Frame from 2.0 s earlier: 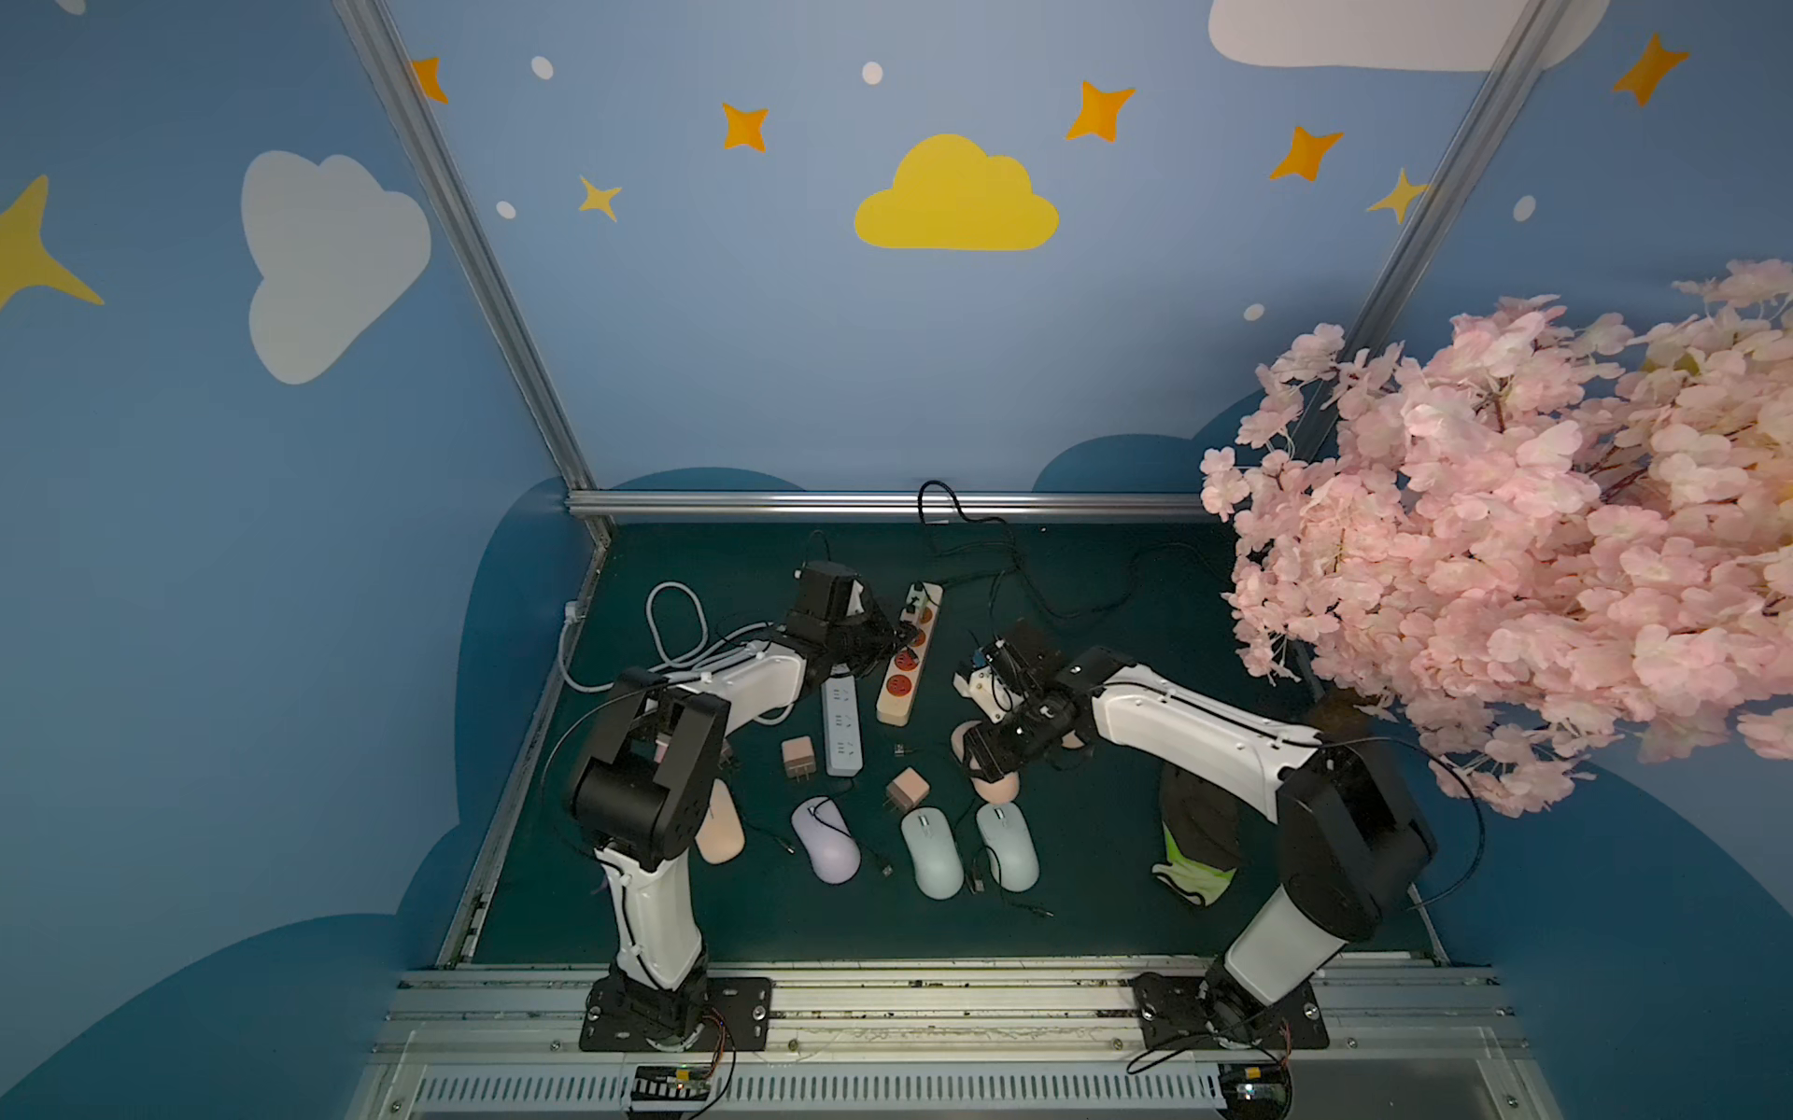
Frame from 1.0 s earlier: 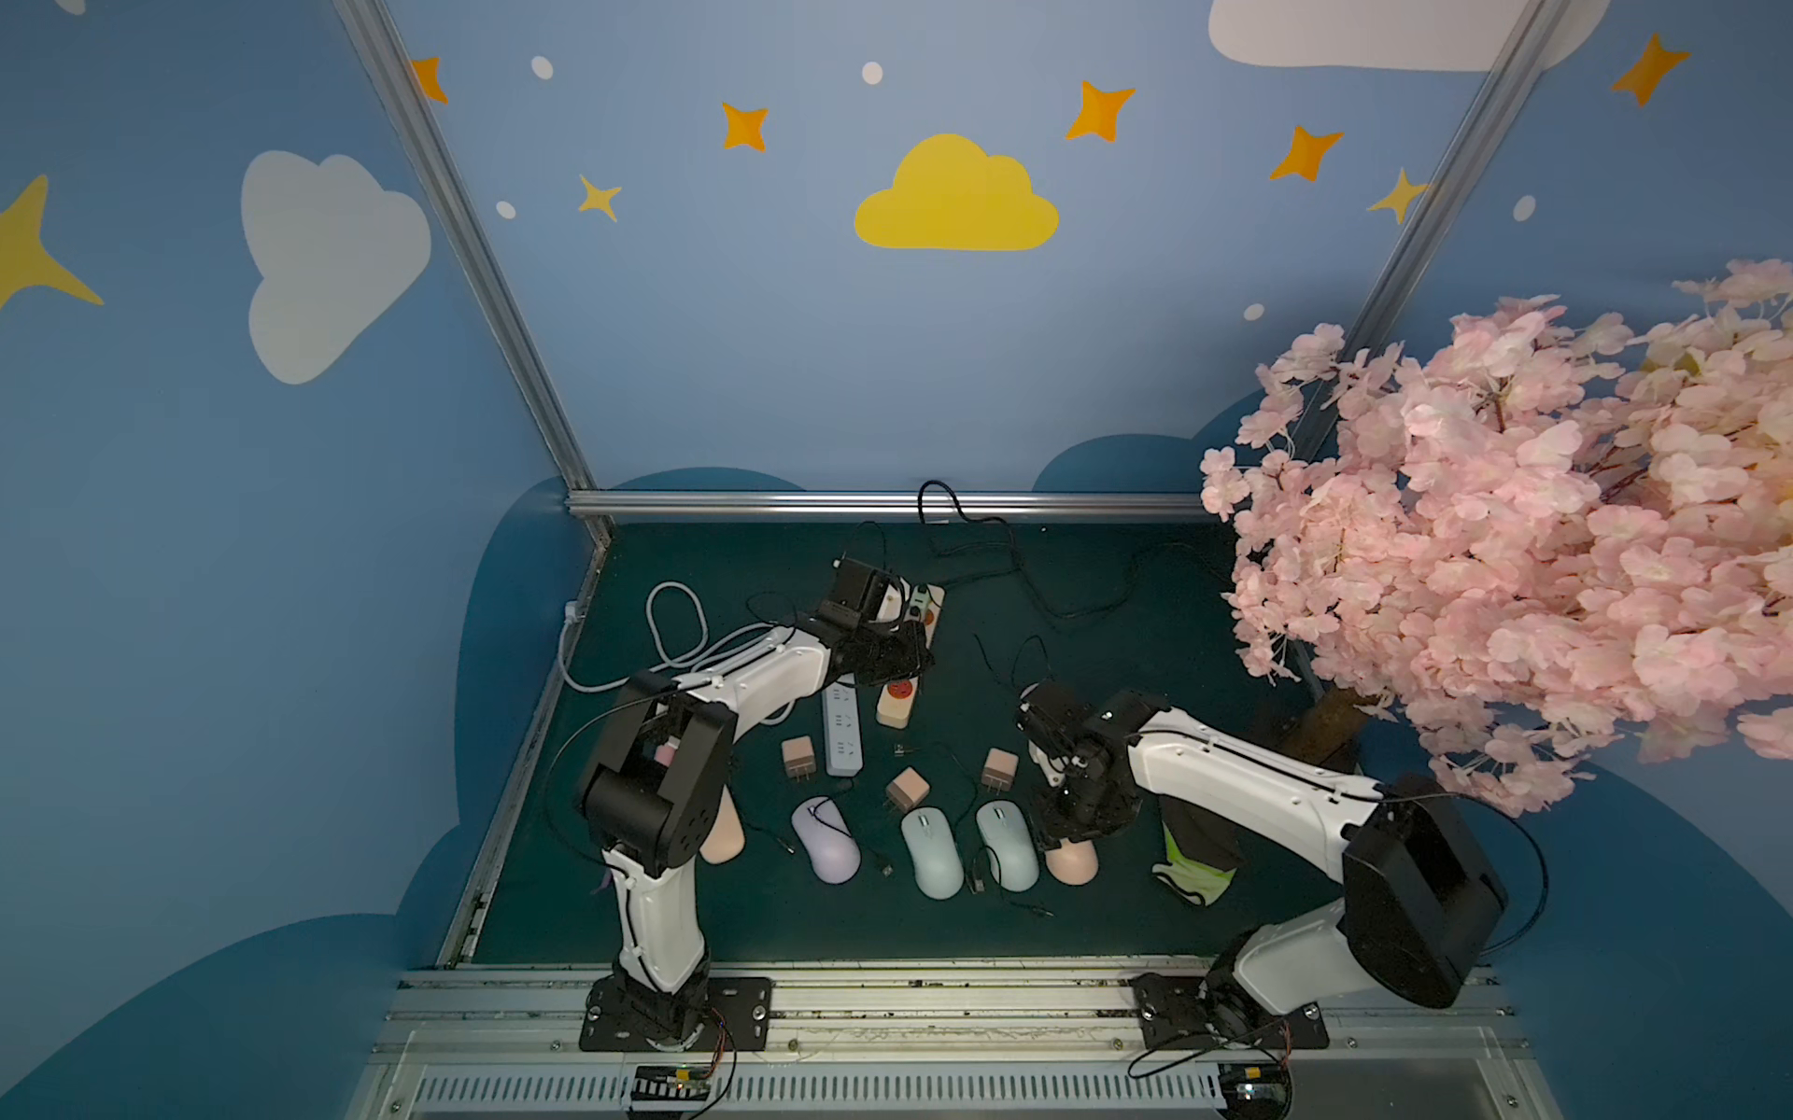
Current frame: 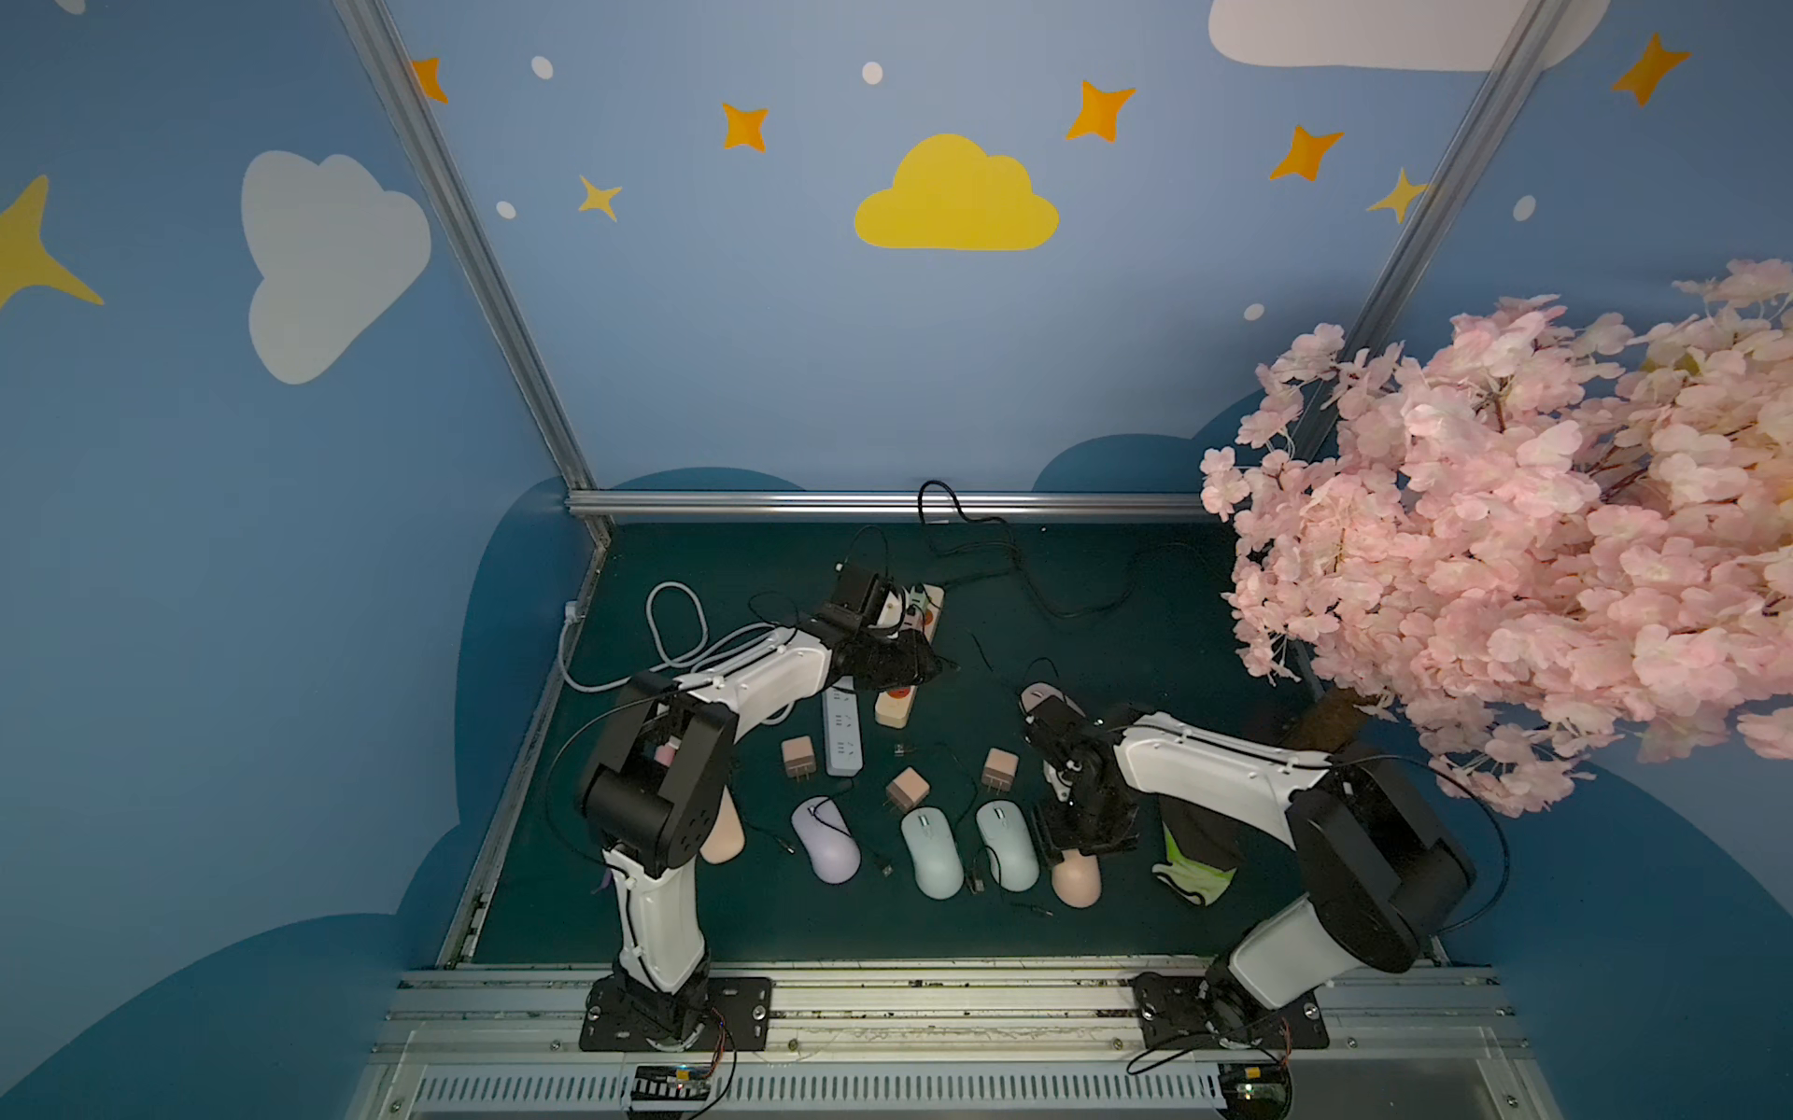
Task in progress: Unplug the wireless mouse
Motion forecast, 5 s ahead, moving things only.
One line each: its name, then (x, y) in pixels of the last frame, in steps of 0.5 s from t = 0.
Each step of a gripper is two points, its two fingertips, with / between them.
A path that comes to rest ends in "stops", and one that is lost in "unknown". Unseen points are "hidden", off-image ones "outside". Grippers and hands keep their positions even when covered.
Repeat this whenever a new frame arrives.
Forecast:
left gripper: (933, 675)/(941, 661) (919, 661)/(930, 641) (921, 644)/(941, 633) (921, 630)/(948, 628) (914, 630)/(942, 629) (905, 633)/(936, 633) (900, 633)/(931, 636) stops
right gripper: (1048, 851)/(1101, 846) (1039, 781)/(1081, 778) (1039, 755)/(1074, 760) (1039, 733)/(1067, 745) (1037, 732)/(1066, 745) (1037, 731)/(1065, 745) (1023, 726)/(1050, 741) (1014, 722)/(1039, 739) (1013, 722)/(1038, 739) (1011, 722)/(1037, 739) (984, 691)/(1005, 708)

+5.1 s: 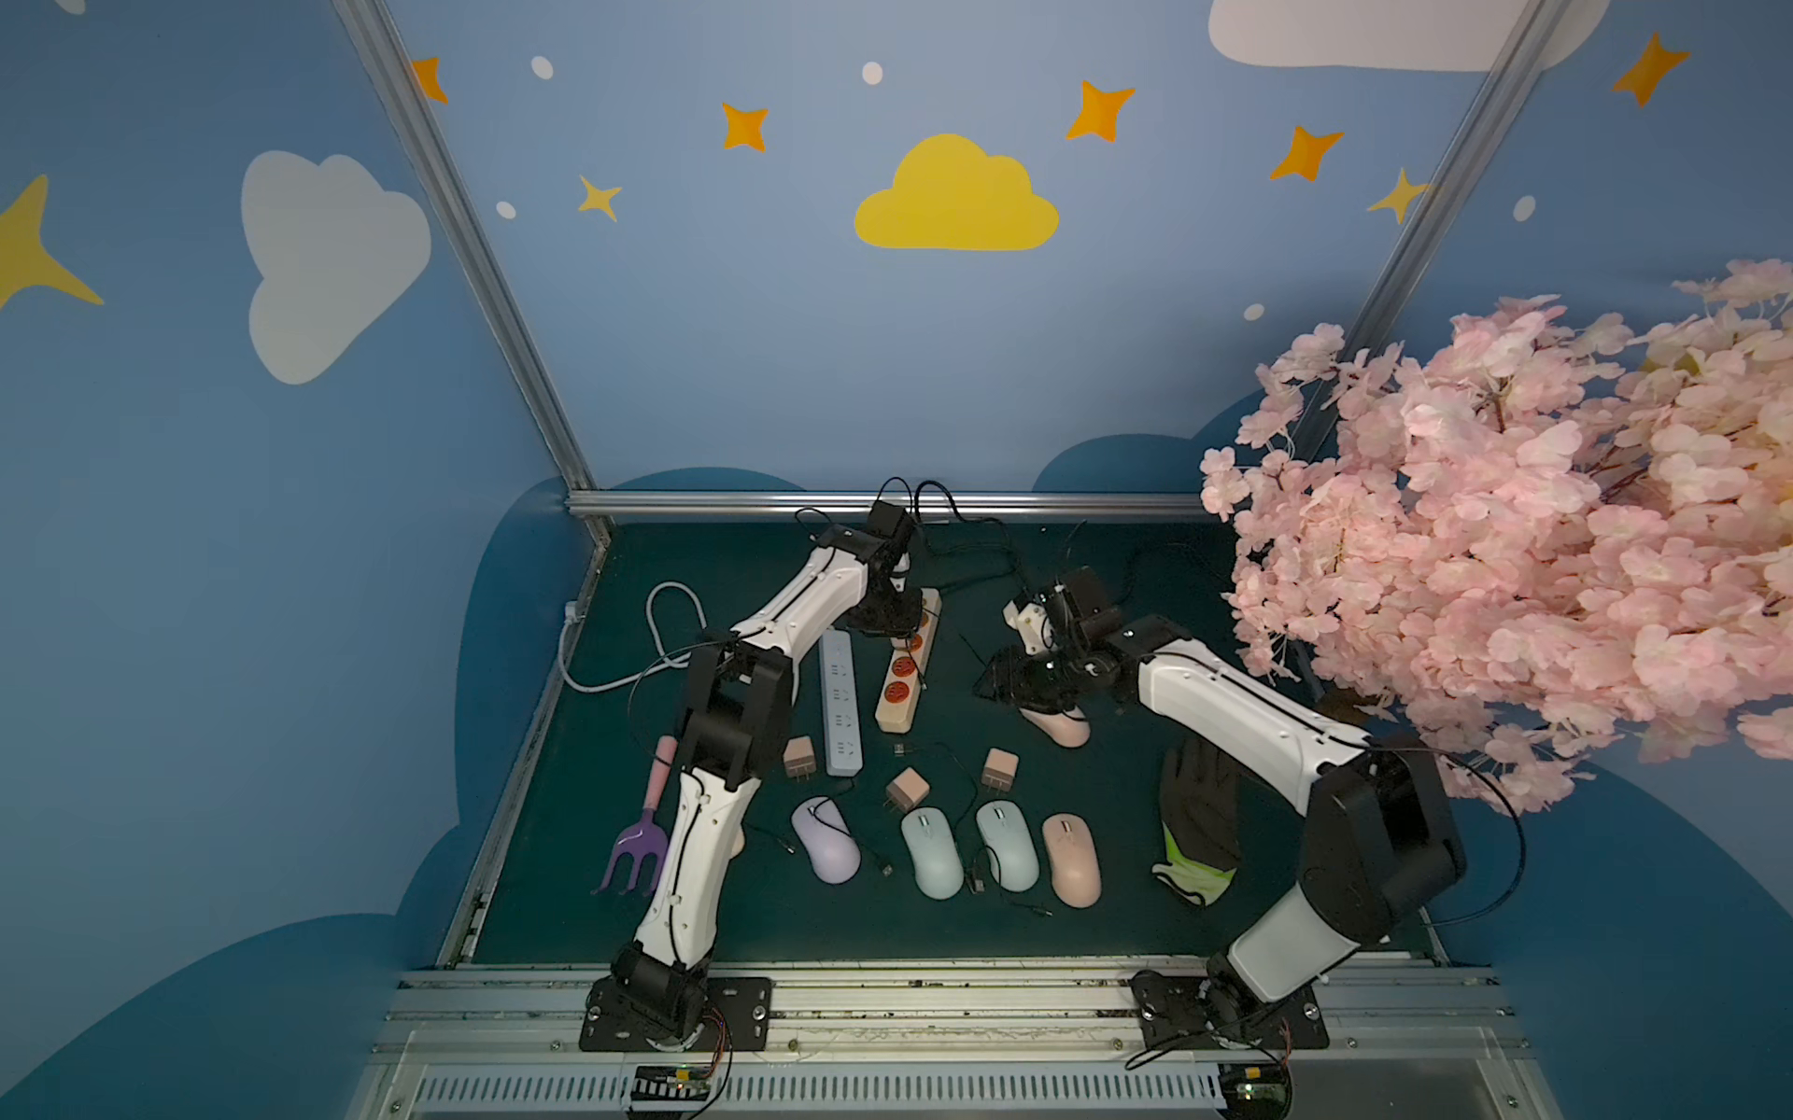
thin black USB cable: (964, 641) (936, 644) (934, 644) (933, 644) stops
right gripper: (978, 683)/(997, 700) (922, 666)/(938, 683) (915, 674)/(933, 692) (909, 682)/(928, 701) (908, 685)/(927, 703) stops

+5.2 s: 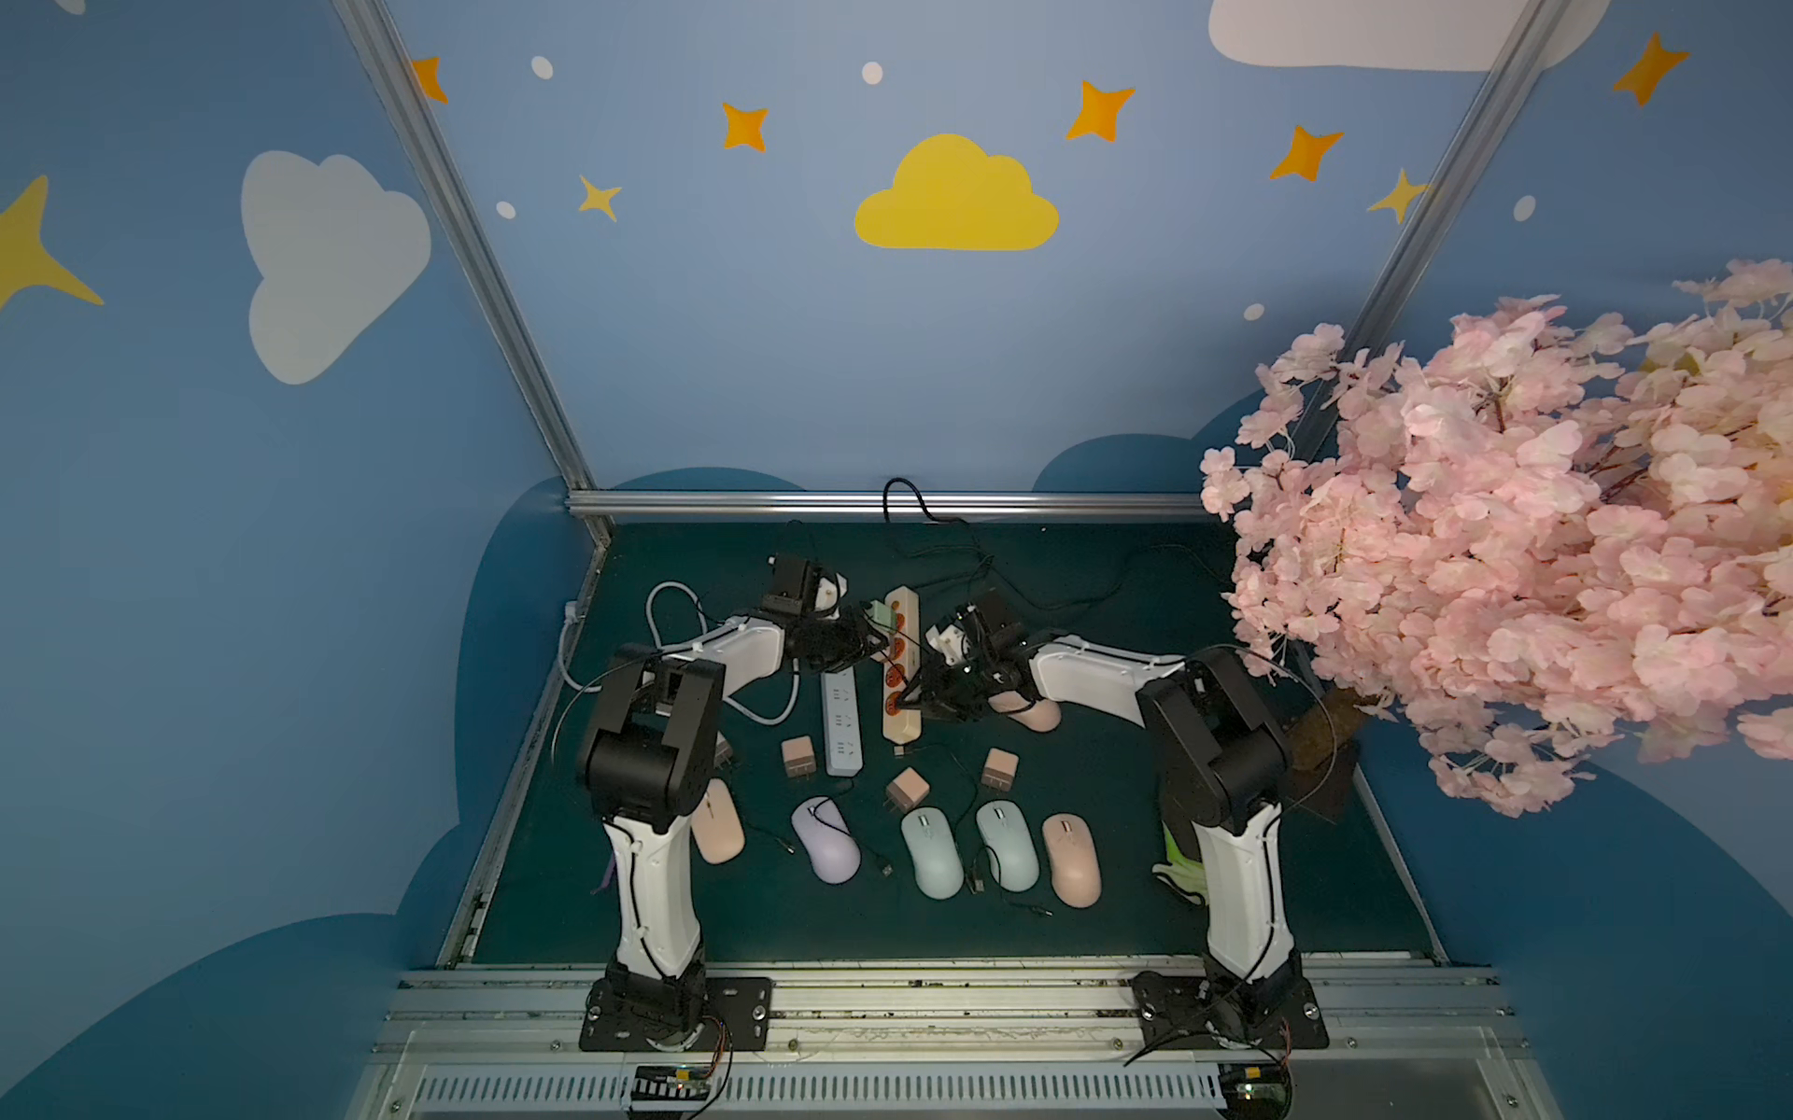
pink charger cube: (877, 644) (879, 643) (883, 641) (880, 622) (857, 658) (835, 647) (858, 647) (914, 633) (933, 627) stops
thin black USB cable: (919, 644) (920, 644) (922, 644) (919, 636) (910, 675) (892, 676) (905, 670) (934, 663) stops
left gripper: (871, 658)/(883, 636) (876, 654)/(887, 632) (880, 652)/(891, 630) (880, 636)/(885, 610) (857, 669)/(866, 647) (836, 661)/(843, 636) (861, 661)/(864, 636) (914, 647)/(919, 622) (930, 641)/(938, 615) stops
right gripper: (896, 692)/(919, 708) (896, 692)/(919, 708) (896, 692)/(919, 708) (899, 692)/(922, 708) (899, 692)/(922, 708) (891, 679)/(915, 695) (914, 661)/(930, 676) (961, 643)/(976, 665) (981, 654)/(1003, 680) (963, 668)/(991, 682) (938, 644)/(961, 622)

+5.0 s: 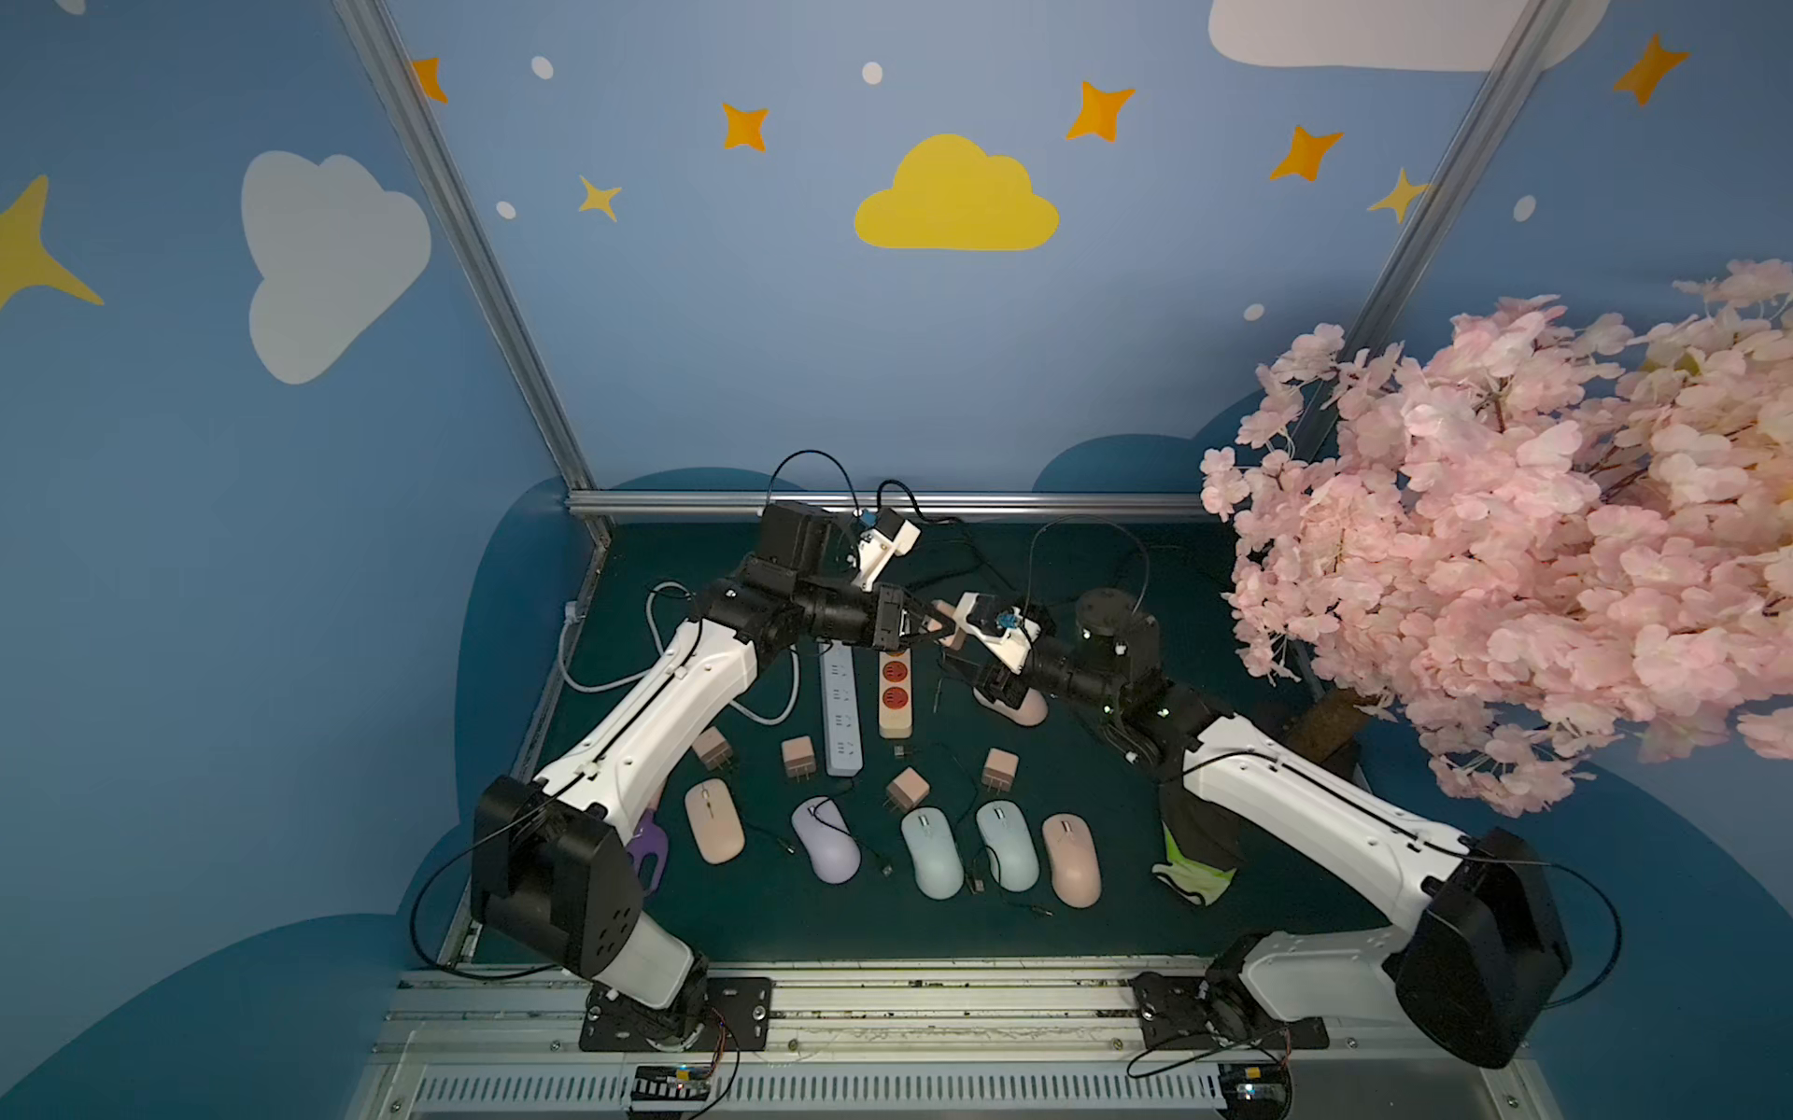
pink charger cube: (944, 624) (944, 624) (945, 626) (947, 631) (949, 634) (948, 639) (959, 652) (991, 690) (1025, 739) (1039, 759) (1045, 768)
thin black USB cable: (936, 675) (936, 675) (935, 674) (932, 671) (929, 669) (926, 669) (909, 654) (904, 642) (923, 652) (934, 666) (957, 683)
left gripper: (938, 638)/(947, 613) (938, 637)/(946, 613) (937, 634)/(942, 613) (926, 628)/(928, 610) (910, 622)/(910, 608) (908, 624)/(908, 612) (884, 614)/(884, 603) (870, 617)/(870, 605) (893, 646)/(893, 635) (911, 667)/(911, 656) (954, 687)/(954, 676)
right gripper: (938, 644)/(961, 622) (937, 643)/(957, 618) (936, 642)/(956, 617) (936, 645)/(959, 619) (938, 648)/(961, 623) (936, 653)/(959, 628) (949, 666)/(970, 641) (982, 702)/(1004, 683) (1014, 747)/(1040, 736) (1026, 765)/(1056, 756) (1053, 754)/(1080, 755)

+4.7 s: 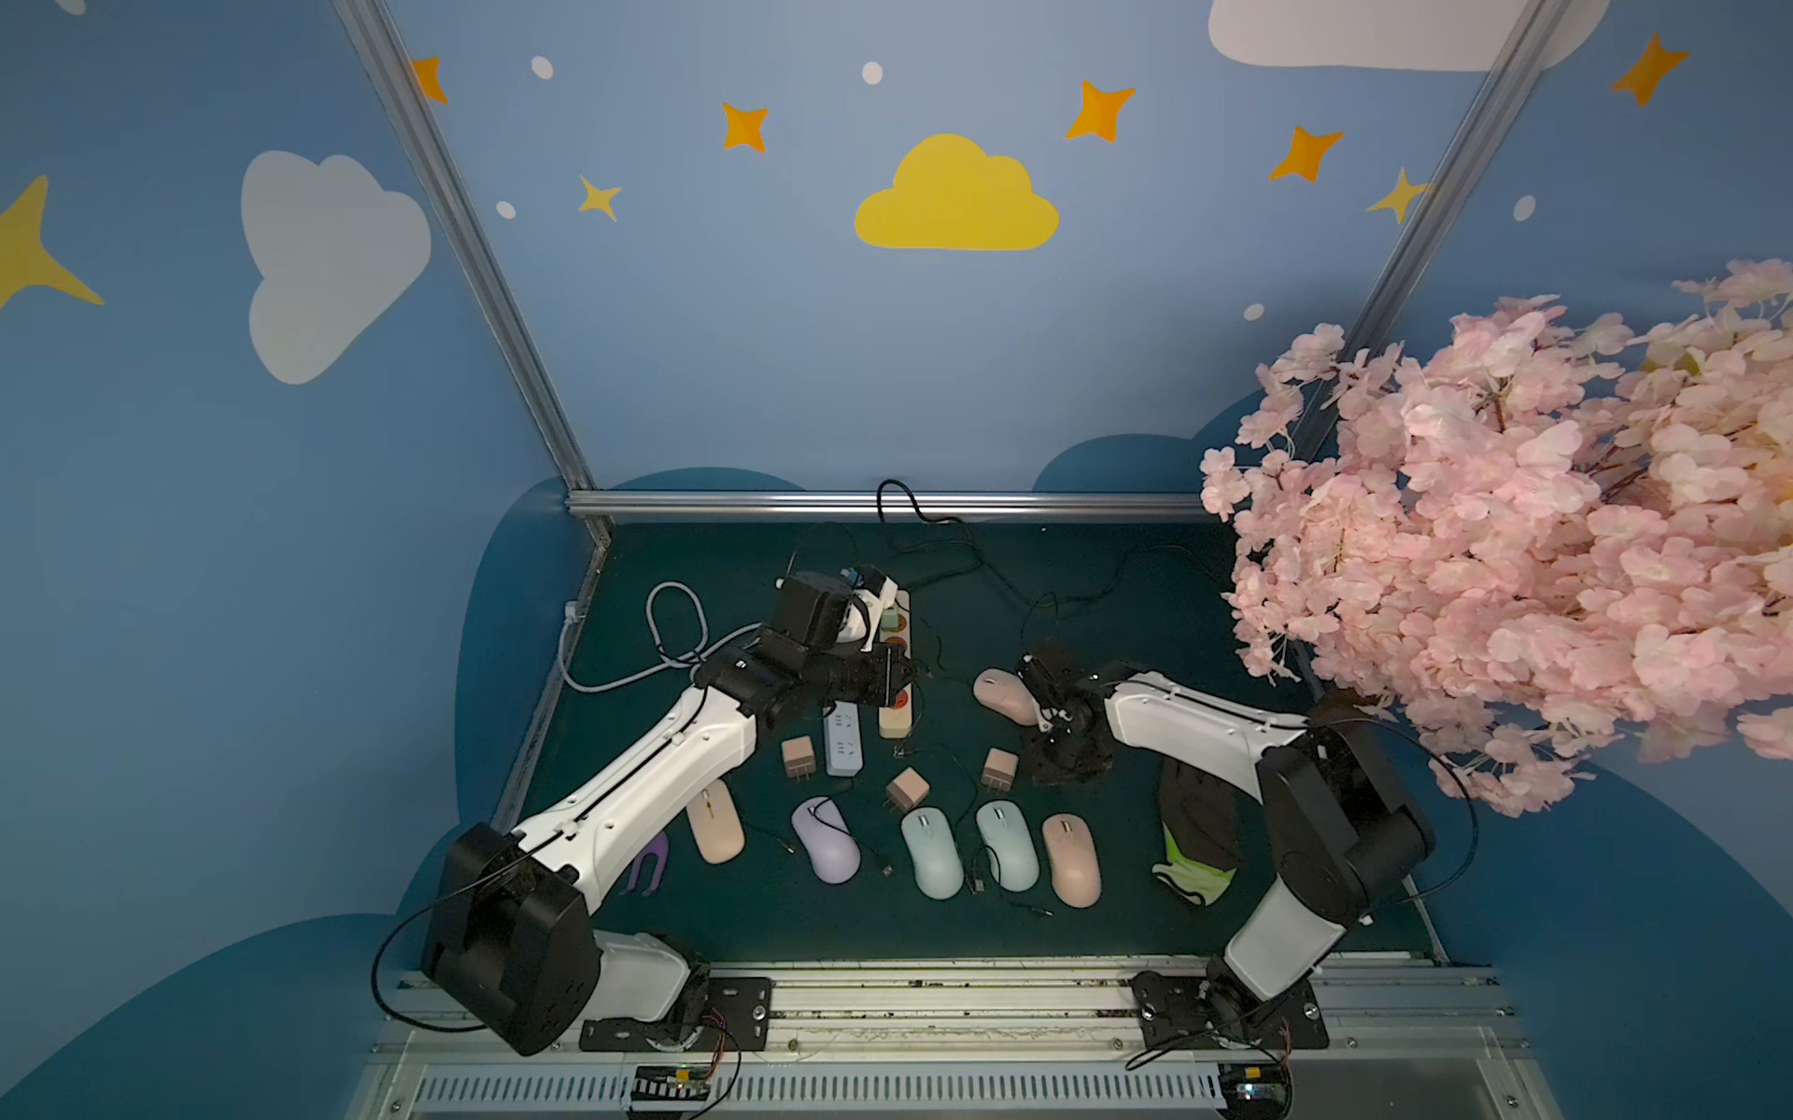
thin black USB cable: (938, 672) (970, 691) (1013, 715) (1095, 762) (1101, 784) (1096, 798) stops
left gripper: (919, 675)/(919, 664) (978, 695)/(978, 684) (1043, 717)/(1043, 706) (1121, 759)/(1121, 748) (1095, 767)/(1098, 750) (1007, 730)/(1007, 706) (919, 702)/(915, 675) (884, 688)/(876, 660) (886, 684)/(878, 658) (888, 683)/(880, 658) (913, 670)/(907, 647)
right gripper: (1031, 773)/(1062, 764) (1068, 742)/(1093, 749) (1107, 719)/(1127, 739) (1146, 731)/(1168, 750) (1140, 731)/(1163, 750) (1065, 731)/(1088, 757) (997, 697)/(1021, 721) (995, 687)/(1020, 711) (993, 688)/(1020, 713) (990, 691)/(1022, 703) (989, 671)/(1025, 673)

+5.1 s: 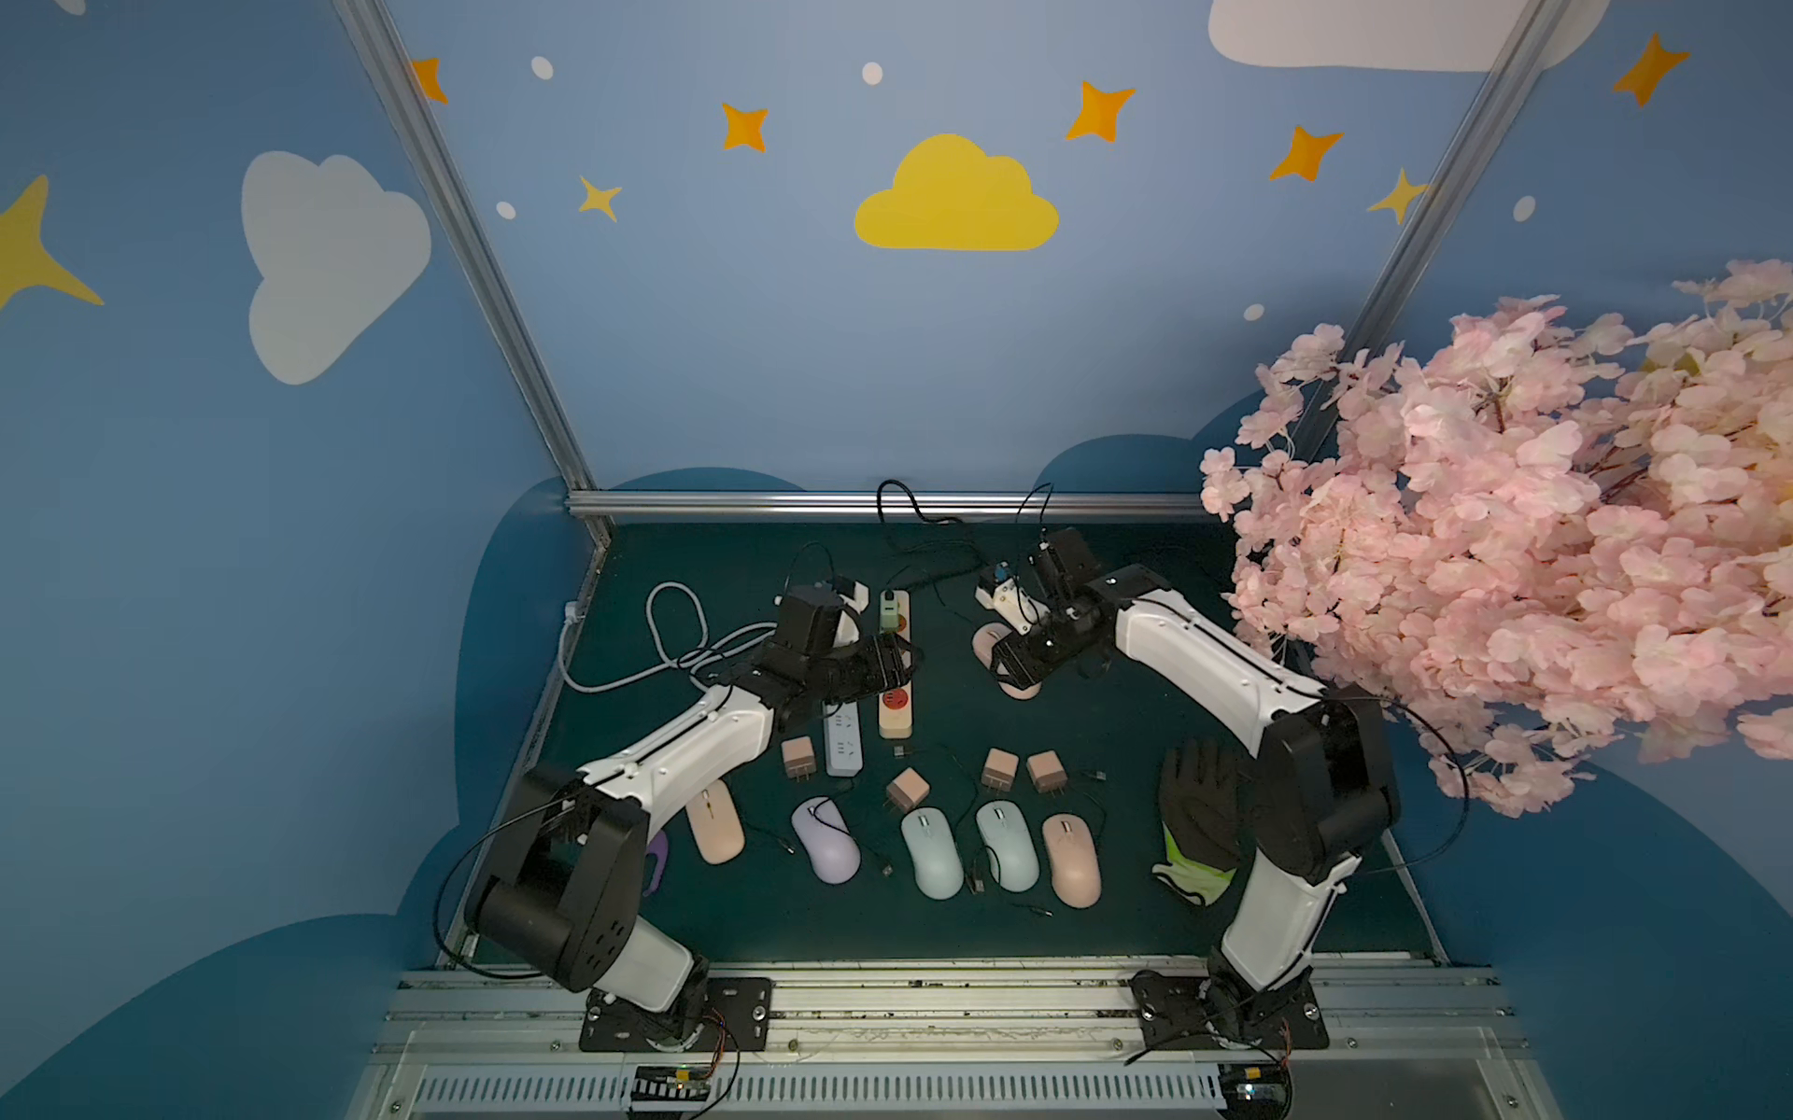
pink wireless mouse: (1006, 661) (997, 700) (981, 692) (979, 698) (976, 705) (975, 713) (968, 716) (955, 714) (960, 721) (995, 715) (1025, 686)
right gripper: (989, 666)/(1025, 666) (981, 708)/(1017, 700) (964, 700)/(1000, 692) (962, 708)/(998, 698) (959, 716)/(996, 705) (958, 723)/(995, 712) (952, 725)/(988, 714) (941, 725)/(978, 714) (946, 732)/(982, 719) (977, 724)/(1017, 712) (1003, 689)/(1048, 680)

